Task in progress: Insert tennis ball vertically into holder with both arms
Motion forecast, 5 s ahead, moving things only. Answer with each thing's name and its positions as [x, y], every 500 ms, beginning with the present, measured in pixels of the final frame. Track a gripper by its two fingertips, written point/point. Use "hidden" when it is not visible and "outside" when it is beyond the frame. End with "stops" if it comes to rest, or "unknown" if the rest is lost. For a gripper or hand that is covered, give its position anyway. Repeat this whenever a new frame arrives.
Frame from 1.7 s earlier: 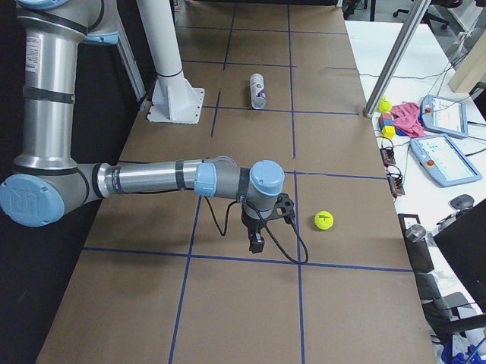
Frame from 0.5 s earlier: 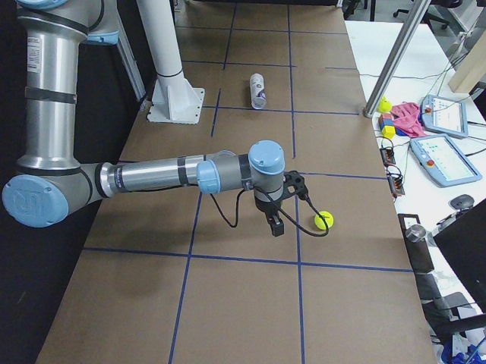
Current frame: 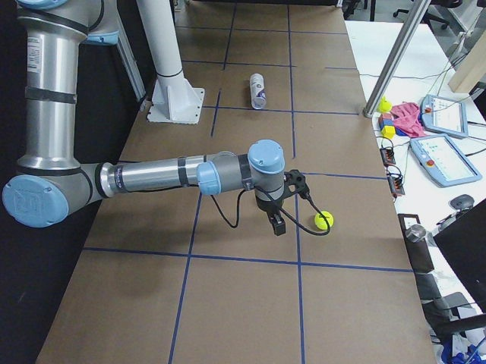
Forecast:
robot's left gripper: outside outside/[288, 4] [296, 16]/[281, 21] [284, 42]/[267, 43] [273, 59]/[256, 60] [271, 73]/[254, 76] [267, 86]/[250, 89] [264, 91]/[247, 94] [263, 95]/[247, 98] [263, 99]/[247, 103] [264, 101]/[249, 105]
robot's right gripper: [267, 209]/[278, 232] [266, 210]/[277, 233] [265, 211]/[275, 234] [262, 214]/[272, 237] [261, 215]/[271, 238] [261, 215]/[271, 239] [261, 216]/[270, 240] [261, 217]/[270, 241] stops

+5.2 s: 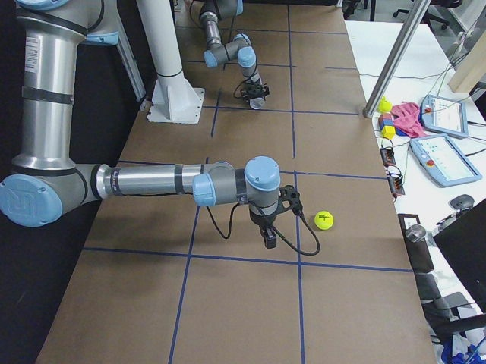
tennis ball can: [256, 92] [262, 85] [268, 79] [270, 71] [272, 63] [275, 65] [279, 70] [276, 76] [271, 82] stops
robot's left gripper: [263, 101]/[250, 105] [263, 99]/[252, 102] [275, 87]/[264, 91] [285, 74]/[274, 79] [282, 60]/[270, 64] [282, 54]/[273, 56] [288, 65]/[279, 68] [287, 74]/[277, 77] [280, 81]/[270, 83] stops

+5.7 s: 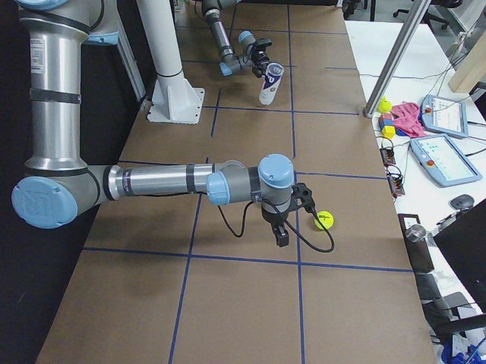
robot's right gripper: [270, 218]/[280, 242] [270, 219]/[280, 243] [270, 219]/[280, 243] [270, 219]/[280, 244] [270, 219]/[280, 243] [270, 219]/[280, 244] [271, 218]/[281, 242] [275, 207]/[285, 230] [275, 181]/[284, 203] [275, 169]/[282, 188] [272, 181]/[280, 199]

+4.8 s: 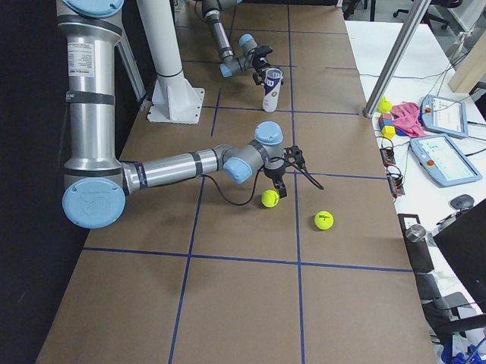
plain yellow tennis ball: [270, 199] [270, 199] [270, 198] [270, 197] [271, 196] [273, 174] [276, 135] [277, 104] [278, 84] [279, 63] [277, 60]
robot's right gripper: [274, 178]/[281, 196] [269, 184]/[277, 202] [271, 186]/[278, 203] [269, 189]/[276, 206] [270, 194]/[275, 206] [272, 177]/[278, 188] [281, 137]/[285, 149] [273, 91]/[275, 102] [273, 64]/[274, 74] [279, 54]/[279, 63] [279, 57]/[278, 66]

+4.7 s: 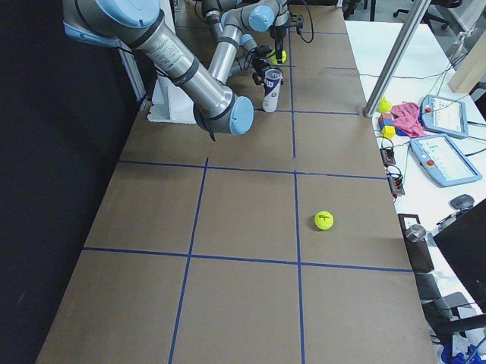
robot's right gripper: [280, 54]/[280, 63] [278, 59]/[277, 68] [277, 62]/[277, 71] [276, 62]/[276, 73] [276, 61]/[276, 73] [277, 63]/[278, 76] [291, 80]/[295, 93] [304, 108]/[313, 122] [316, 146]/[329, 162] [319, 188]/[333, 204] [311, 208]/[326, 224]

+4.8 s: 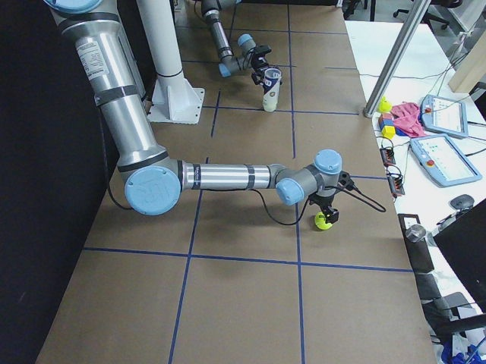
yellow tennis ball with logo: [323, 220] [323, 220] [323, 220] [324, 220] [327, 219] [332, 207] [319, 168] [303, 124] [286, 80] [276, 64] [268, 60]
robot's right gripper: [313, 204]/[327, 220] [310, 211]/[324, 228] [309, 215]/[324, 231] [315, 216]/[330, 232] [318, 217]/[331, 229] [324, 207]/[334, 217] [327, 161]/[335, 172] [314, 107]/[318, 119] [288, 69]/[288, 80] [267, 59]/[266, 69] [266, 56]/[265, 66]

